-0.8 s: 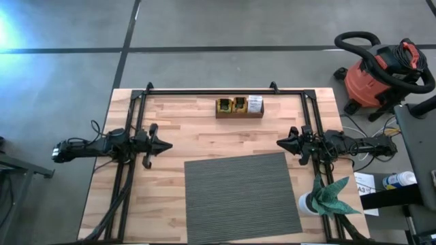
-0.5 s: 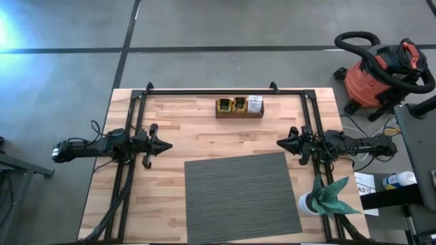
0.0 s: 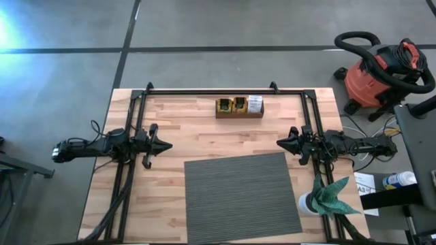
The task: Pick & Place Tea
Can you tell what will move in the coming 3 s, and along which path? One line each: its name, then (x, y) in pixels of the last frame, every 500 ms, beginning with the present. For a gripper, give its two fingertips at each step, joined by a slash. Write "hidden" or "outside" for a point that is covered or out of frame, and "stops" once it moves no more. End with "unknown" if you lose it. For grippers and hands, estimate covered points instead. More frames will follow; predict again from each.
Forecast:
robot's right gripper: (277, 144)/(276, 143) (277, 145)/(277, 144) (278, 153)/(277, 151) stops

